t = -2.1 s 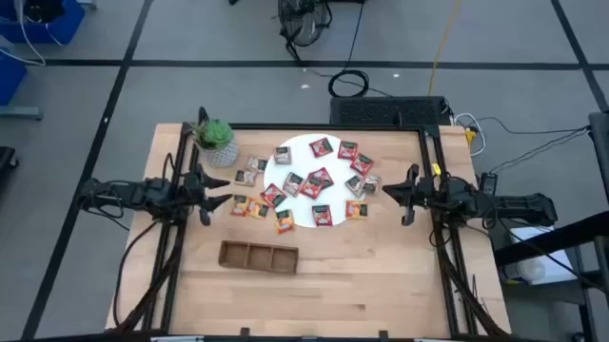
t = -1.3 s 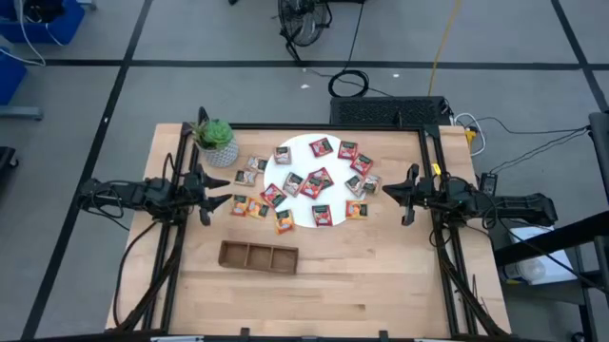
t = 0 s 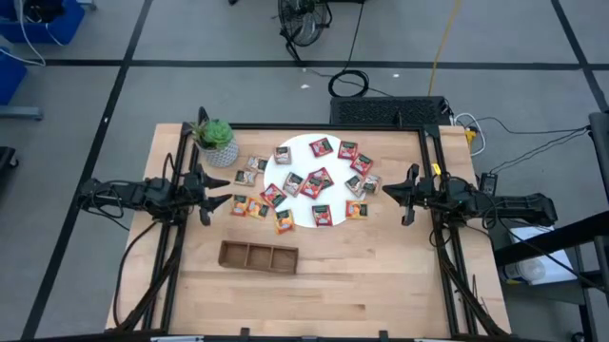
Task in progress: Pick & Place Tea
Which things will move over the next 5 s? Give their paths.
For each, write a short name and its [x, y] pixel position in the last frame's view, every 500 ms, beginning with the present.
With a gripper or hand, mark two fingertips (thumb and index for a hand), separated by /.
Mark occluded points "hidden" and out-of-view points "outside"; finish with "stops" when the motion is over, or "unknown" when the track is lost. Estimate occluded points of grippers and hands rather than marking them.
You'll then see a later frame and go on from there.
human hand: outside outside outside outside outside outside outside outside outside [143, 12]/[149, 17] [74, 60]/[76, 68]
robot's right gripper: [380, 191]/[380, 191] [380, 191]/[380, 191] [380, 191]/[380, 191] [380, 191]/[380, 191] [380, 190]/[380, 190] [375, 190]/[376, 184] [345, 204]/[347, 190] [348, 220]/[351, 207] [353, 219]/[357, 206] [361, 221]/[363, 213] [359, 220]/[359, 220]

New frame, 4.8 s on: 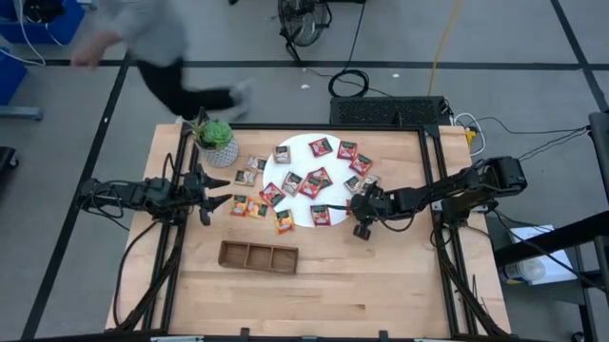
orange tea bag: [355, 209] [347, 213] [324, 221] [312, 234] [308, 220] [306, 203] [300, 208] [297, 218] stops
robot's left gripper: [232, 183]/[234, 195] [232, 183]/[234, 195] [232, 183]/[234, 195] [232, 183]/[234, 195] [229, 177]/[230, 188] [241, 183]/[242, 189] [285, 203]/[287, 210] [303, 209]/[305, 216] [301, 205]/[304, 212] [298, 200]/[302, 208] [301, 206]/[305, 213]
robot's right gripper: [362, 218]/[362, 218] [346, 220]/[346, 220] [323, 228]/[323, 228] [313, 242]/[313, 242] [307, 224]/[307, 224] [304, 201]/[304, 201] [299, 209]/[299, 209] [301, 219]/[301, 219] stops

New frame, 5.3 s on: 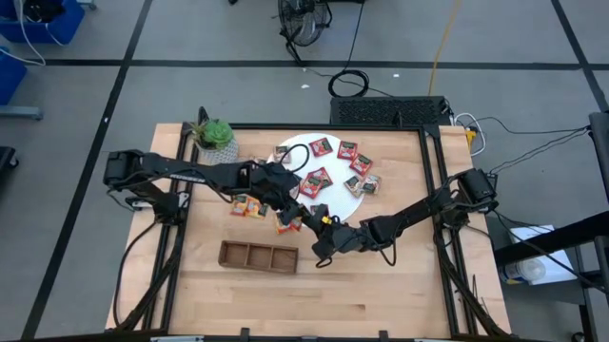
orange tea bag: [296, 221] [296, 222] [286, 225] [267, 237] [260, 244] [256, 250] [259, 251] [261, 252] [261, 253] [261, 253] hidden
robot's left gripper: [302, 206]/[306, 213] [304, 209]/[305, 212] [296, 203]/[296, 203] [265, 238]/[265, 238] [258, 245]/[258, 245] [261, 250]/[261, 251] [267, 243]/[267, 246] [271, 241]/[270, 253] [271, 254]/[269, 262] [259, 260]/[259, 260] [262, 262]/[262, 262]
robot's right gripper: [300, 220]/[300, 220] [300, 222]/[300, 222] [305, 224]/[305, 222] [323, 207]/[324, 203] stops

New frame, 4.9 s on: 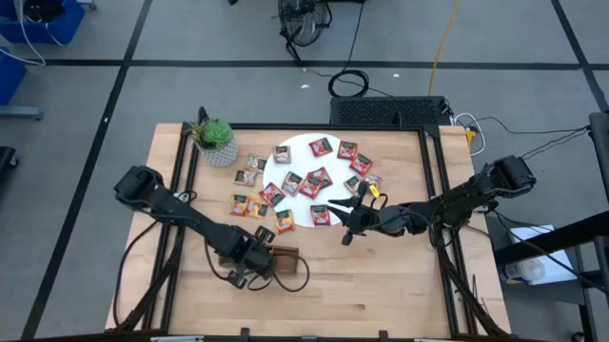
wooden three-compartment box: [259, 257] [259, 257] [259, 257] [260, 255] [261, 253] [262, 250] [265, 243] [263, 248] stops
robot's left gripper: [262, 262]/[262, 262] [263, 261]/[263, 261] [261, 262]/[261, 262] [262, 261]/[262, 261] [262, 264]/[262, 264] [266, 251]/[266, 251] [266, 244]/[266, 244] [266, 246]/[266, 247] [268, 240]/[268, 240] [266, 246]/[266, 247] [266, 255]/[266, 255]

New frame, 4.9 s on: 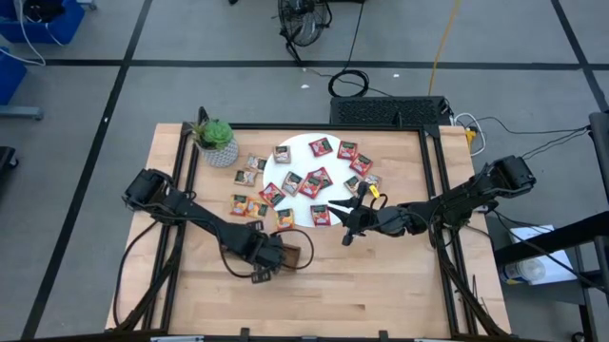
robot's left gripper: [266, 254]/[266, 255] [272, 254]/[272, 255] [236, 221]/[236, 221] [240, 224]/[240, 224] [239, 228]/[239, 228] [240, 237]/[240, 237] [246, 221]/[246, 222] [232, 196]/[237, 204] [223, 194]/[234, 205] [230, 192]/[240, 198] [235, 198]/[245, 204]

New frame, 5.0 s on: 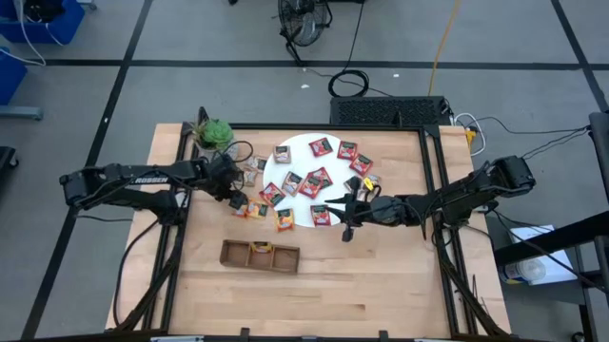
orange tea bag: [241, 207] [242, 210] [244, 214] [244, 212] [254, 206] [256, 219] [257, 236] [257, 251] stops
orange tea bag: [258, 209] [259, 211] [261, 213] [263, 221] stops
robot's left gripper: [235, 198]/[245, 204] [238, 203]/[245, 208] [240, 205]/[243, 207] [244, 199]/[245, 199] [258, 190]/[258, 190] [259, 231]/[259, 231] [260, 250]/[260, 250] [259, 252]/[259, 252] [257, 249]/[257, 249] [259, 243]/[260, 248] [266, 253]/[266, 258]

